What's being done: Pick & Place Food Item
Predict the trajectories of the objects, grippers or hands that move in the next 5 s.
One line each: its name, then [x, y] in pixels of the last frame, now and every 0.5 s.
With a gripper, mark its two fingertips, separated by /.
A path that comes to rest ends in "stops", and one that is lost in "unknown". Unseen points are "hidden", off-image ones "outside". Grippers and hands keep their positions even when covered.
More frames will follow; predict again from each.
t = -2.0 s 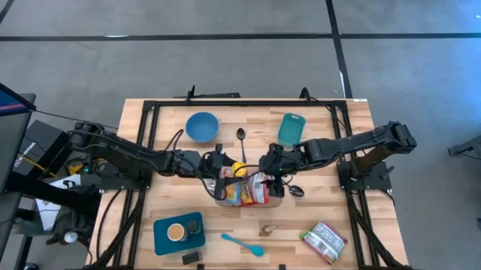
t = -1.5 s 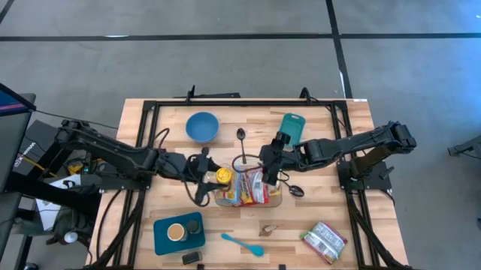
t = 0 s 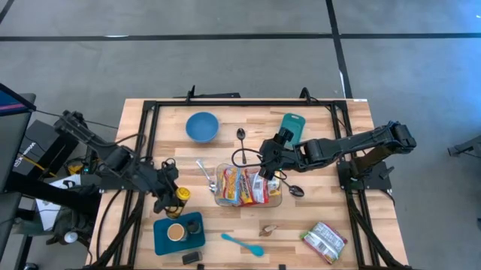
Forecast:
yellow-capped bottle: [177, 203] [167, 212] [160, 219] [158, 223] [160, 227] [162, 225] stops
robot's left gripper: [184, 196]/[184, 205] [174, 205]/[174, 214] [167, 212]/[167, 221] [164, 216]/[164, 225] [165, 221]/[165, 231] [166, 221]/[167, 232] [168, 215]/[169, 226] stops
robot's right gripper: [258, 155]/[265, 141] [257, 155]/[264, 141] [256, 154]/[263, 141] [254, 154]/[262, 141] [254, 154]/[262, 141] [254, 154]/[261, 141] [253, 154]/[261, 141] [253, 154]/[261, 141] [253, 154]/[261, 141] [252, 154]/[259, 141] [248, 157]/[254, 143]

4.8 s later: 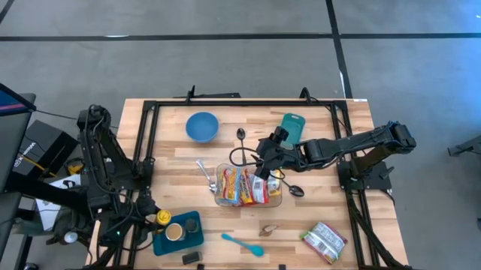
robot's right gripper: [252, 154]/[259, 140] [246, 165]/[247, 155] [261, 155]/[261, 154] [283, 152]/[283, 151] [293, 152]/[293, 151] stops

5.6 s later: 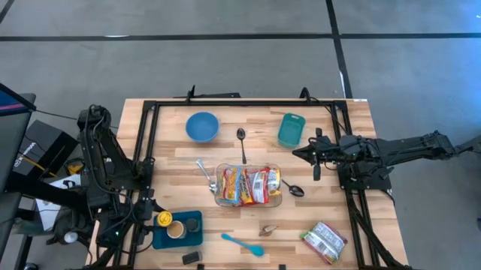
yellow-capped bottle: [164, 221] [164, 221] [164, 221] [162, 221] [160, 221] [157, 222] [153, 224] [151, 223] [152, 221] [153, 219] [157, 218]
robot's left gripper: [169, 214]/[166, 228] [169, 214]/[166, 228] [169, 215]/[166, 228] [167, 217]/[164, 230] [166, 217]/[162, 230] [166, 217]/[161, 230] [162, 220]/[155, 233] [160, 223]/[151, 235] [161, 220]/[152, 232] [164, 219]/[155, 230] [166, 218]/[157, 229]

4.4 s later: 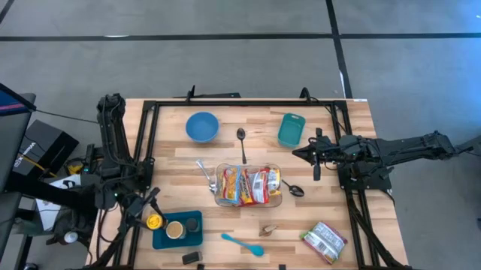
yellow-capped bottle: [153, 220] [157, 218] [157, 219] [158, 220] [160, 221] stops
robot's left gripper: [163, 219]/[154, 230] [166, 218]/[157, 229] [166, 219]/[156, 230] [167, 221]/[158, 231] [168, 221]/[158, 231] [169, 219]/[158, 231] [169, 219]/[159, 231] [170, 217]/[160, 229] stops

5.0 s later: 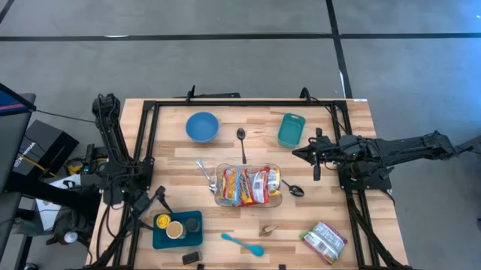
robot's left gripper: [172, 214]/[158, 232] [170, 212]/[156, 231] [180, 203]/[168, 223] [190, 197]/[177, 216] [193, 193]/[180, 213] [202, 194]/[187, 215] [213, 196]/[201, 218] [208, 205]/[198, 228] [199, 215]/[188, 238] [196, 228]/[189, 253] [194, 242]/[191, 264]

